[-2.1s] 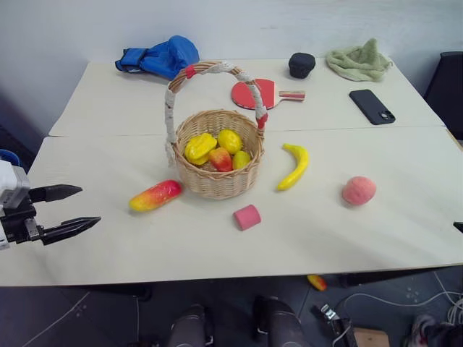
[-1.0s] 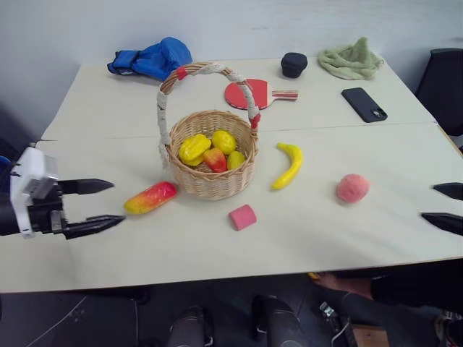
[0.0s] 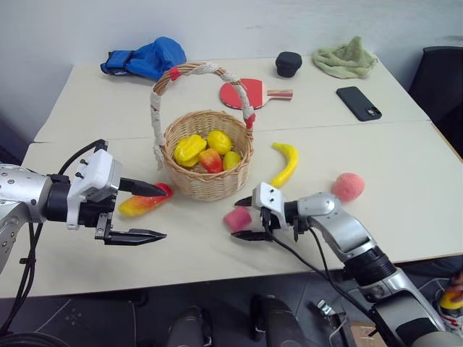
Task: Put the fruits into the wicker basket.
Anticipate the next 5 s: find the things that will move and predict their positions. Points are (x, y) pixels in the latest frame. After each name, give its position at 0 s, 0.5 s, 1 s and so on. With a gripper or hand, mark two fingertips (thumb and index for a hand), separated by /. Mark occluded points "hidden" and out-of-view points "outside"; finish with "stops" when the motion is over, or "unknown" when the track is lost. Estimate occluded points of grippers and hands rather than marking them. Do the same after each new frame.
pink foam cylinder: (237, 219) (292, 211) (439, 200) (422, 212) (419, 214) (423, 217) (420, 215) hidden (424, 218) (421, 215) (416, 211)
long red-yellow mango: (145, 200) (149, 199) (148, 199) (147, 200) (146, 200) (150, 198) (155, 195) (192, 174) (222, 148) (205, 171) (202, 172)
left gripper: (168, 194)/(166, 235) (182, 185)/(183, 227) (208, 167)/(209, 209) (192, 171)/(195, 210) (134, 176)/(145, 209) (130, 187)/(141, 217) (147, 188)/(159, 210) (184, 168)/(194, 194) (215, 136)/(226, 158) (196, 126)/(205, 160) (192, 147)/(191, 193)
right gripper: (234, 205)/(231, 234) (283, 203)/(278, 217) (429, 193)/(416, 199) (404, 191)/(389, 200) (357, 157)/(346, 195) (314, 169)/(313, 217) (314, 171)/(311, 216) (314, 174)/(309, 218) (318, 161)/(306, 201) (325, 140)/(299, 161) (306, 149)/(282, 158)
human hand: (454, 283)/(450, 292) outside outside (461, 44)/(452, 56) (460, 42)/(448, 62) (462, 45)/(455, 60) (462, 44)/(456, 52) (462, 62)/(455, 72) (457, 54)/(445, 65) (461, 50)/(453, 61) (456, 50)/(448, 59)

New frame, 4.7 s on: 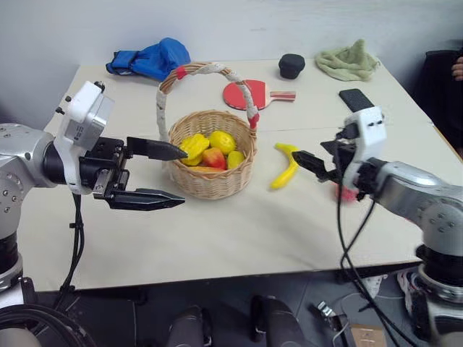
long red-yellow mango: (205, 171) (200, 172) (199, 172) (196, 172) (193, 172) (200, 171) (199, 172) (200, 172) (200, 172) (197, 172) (196, 172)
yellow banana: (289, 165) (285, 164) (290, 169) (244, 147) (203, 128) (205, 137) (209, 140) (211, 142) (211, 141) stops
pink peach: (349, 187) (344, 186) hidden hidden (341, 182) (346, 186) (344, 186) (345, 187) (348, 181) (321, 164) (271, 159)
wicker basket: (210, 145) (203, 145) (203, 145) (198, 145) (194, 144) (203, 145) (203, 146) (205, 146) (204, 145) (202, 145) (200, 145)
left gripper: (188, 155)/(185, 200) (195, 141)/(195, 189) (193, 137)/(195, 184) (172, 131)/(178, 177) (157, 127)/(166, 171) (179, 128)/(185, 172) (203, 137)/(202, 181) (214, 140)/(211, 184) (211, 137)/(211, 181) (198, 131)/(203, 174) (184, 128)/(193, 170)
right gripper: (320, 143)/(292, 153) (297, 153)/(276, 161) (297, 160)/(287, 169) (249, 138)/(238, 146) (206, 118)/(194, 127) (234, 129)/(222, 146) (361, 166)/(337, 180) (387, 176)/(358, 183) (361, 173)/(335, 178) (330, 154)/(306, 163) (291, 135)/(268, 147)
human hand: (458, 58)/(452, 67) (454, 46)/(446, 54) (451, 46)/(443, 54) (447, 47)/(439, 54) (443, 47)/(434, 55) (452, 52)/(444, 60) (448, 58)/(440, 66) (449, 60)/(441, 69) (450, 57)/(441, 67) (449, 57)/(438, 68) (453, 58)/(434, 71)

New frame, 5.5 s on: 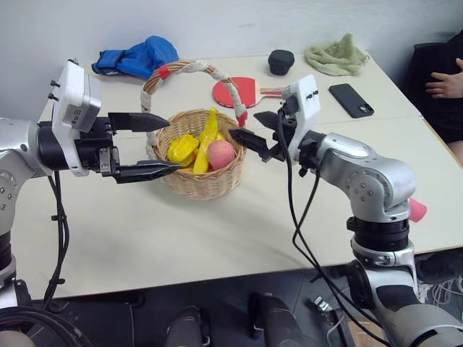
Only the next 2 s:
long red-yellow mango: (194, 172) hidden hidden (323, 158) (330, 160)
yellow banana: (206, 142) (204, 141) (247, 117) (331, 133) (357, 145)
pink peach: (221, 154) (218, 152) (255, 130) (325, 157) (346, 173)
wicker basket: (198, 145) (194, 143) (251, 119) (333, 137) (357, 148)
left gripper: (170, 124)/(182, 166) (174, 118)/(185, 162) (184, 113)/(194, 156) (202, 113)/(210, 154) (197, 122)/(202, 160)
right gripper: (253, 115)/(229, 131) (246, 111)/(228, 119) (302, 101)/(292, 107) (386, 133)/(373, 135) outside
human hand: (457, 60)/(431, 74) (453, 60)/(427, 76) (460, 71)/(438, 82) (451, 65)/(428, 80) (450, 83)/(435, 100)

